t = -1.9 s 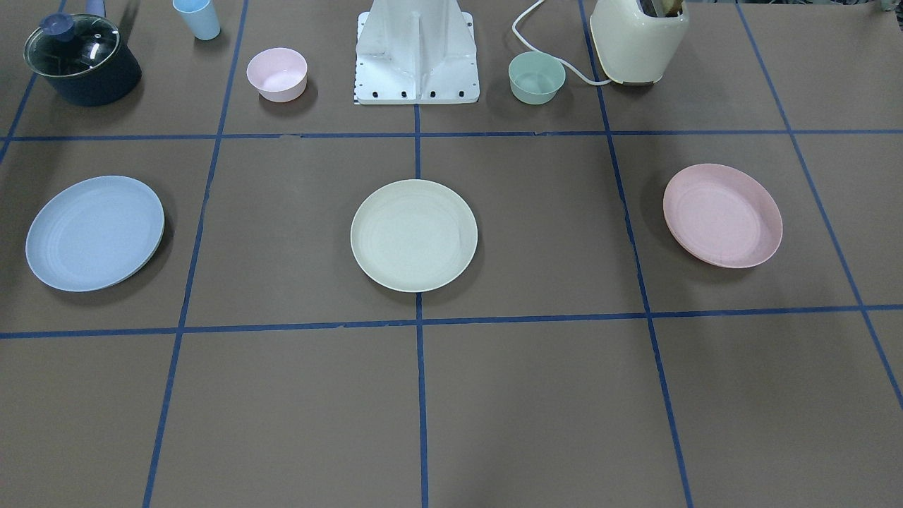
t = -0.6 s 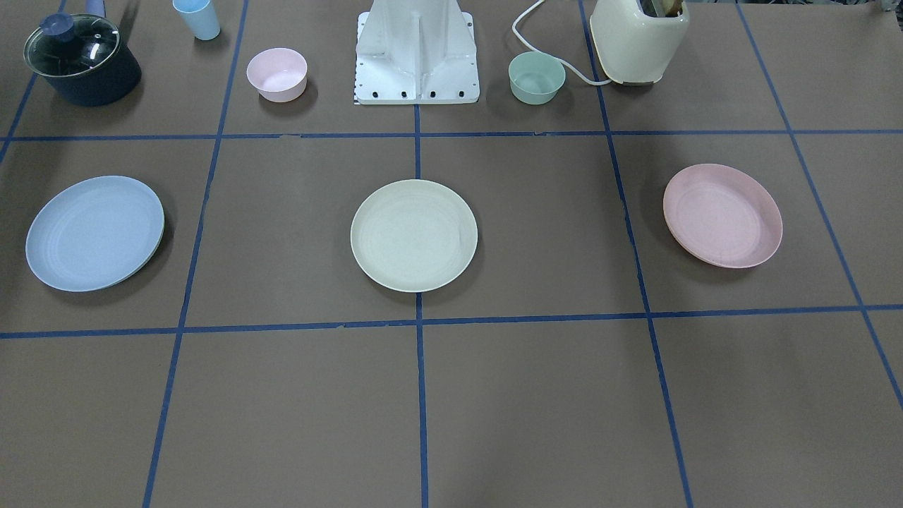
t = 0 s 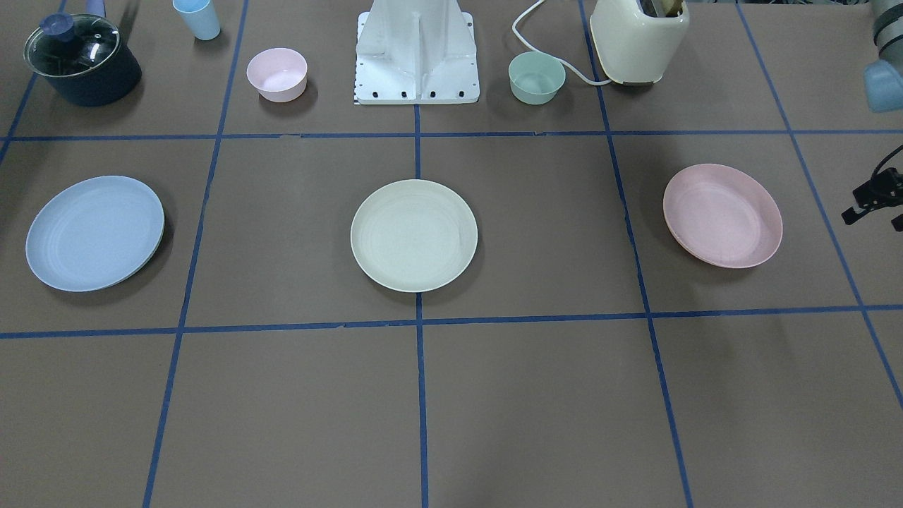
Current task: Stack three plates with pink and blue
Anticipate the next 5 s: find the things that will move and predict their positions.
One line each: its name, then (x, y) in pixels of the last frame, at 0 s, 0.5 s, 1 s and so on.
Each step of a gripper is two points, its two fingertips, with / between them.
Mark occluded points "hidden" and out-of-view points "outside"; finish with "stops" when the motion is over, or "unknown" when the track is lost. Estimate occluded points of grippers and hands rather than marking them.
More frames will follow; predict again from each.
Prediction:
pink plate: (722, 216) (722, 216) (722, 216) (722, 216) (722, 216) (721, 215) (719, 213) (712, 210) (704, 205) (633, 213) (578, 211)
robot's left gripper: (894, 227)/(848, 220) (821, 218)/(781, 216) (790, 213)/(752, 210) (779, 213)/(752, 211) (775, 214)/(756, 213) (775, 215)/(765, 215) (776, 213)/(773, 213) (772, 199)/(770, 199) (749, 199)/(747, 199) (697, 200)/(695, 200) (630, 193)/(628, 193)
robot's right gripper: outside outside outside outside outside outside outside outside outside (2, 246)/outside (45, 240)/outside

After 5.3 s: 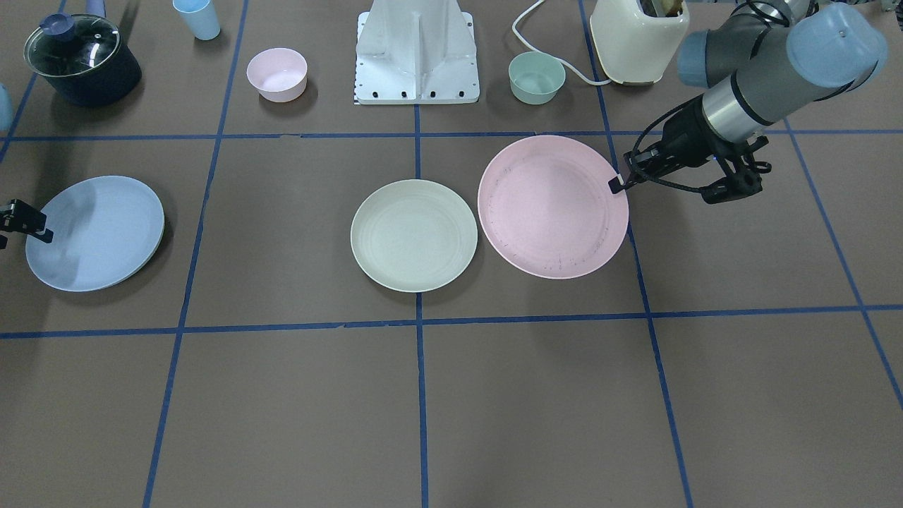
pink plate: (553, 206) (543, 207) (521, 210) (470, 220) (430, 227) (419, 227) (415, 231) (412, 234) (412, 234) (412, 234) hidden
blue plate: (95, 233) (99, 233) (103, 232) (101, 229) (103, 229) (113, 234) (119, 238) (136, 244) (239, 254) (360, 248) (408, 237)
robot's left gripper: (615, 190)/(613, 190) (610, 190)/(608, 190) (583, 190)/(581, 190) (523, 190)/(521, 190) (486, 212)/(484, 213) (475, 211)/(473, 212) (469, 210)/(467, 210) (488, 208)/(461, 211) (538, 222)/(500, 226) (602, 238)/(561, 239) (656, 238)/(614, 236)
robot's right gripper: (53, 238)/(10, 244) (48, 241)/(38, 242) (49, 235)/(46, 235) (32, 231)/(30, 231) (43, 231)/(41, 232) (50, 236)/(48, 236) (51, 237)/(49, 238) (66, 244)/(64, 244) (179, 251)/(177, 251) (295, 241)/(293, 241) (352, 225)/(350, 225)

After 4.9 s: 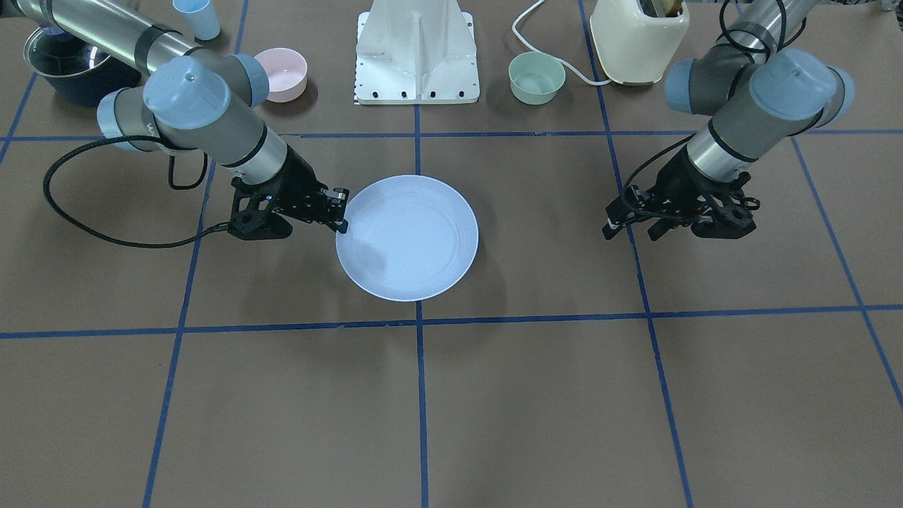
robot's left gripper: (647, 238)/(605, 236) (661, 238)/(619, 236) (661, 237)/(619, 235) (662, 238)/(620, 236) (701, 244)/(657, 240) (841, 250)/(787, 242) outside outside outside outside outside
robot's right gripper: (345, 228)/(343, 229) (357, 222)/(355, 223) (355, 221)/(353, 221) (367, 215)/(342, 217) (309, 248)/(263, 247) (163, 268)/(110, 271) (26, 240)/outside outside outside outside outside

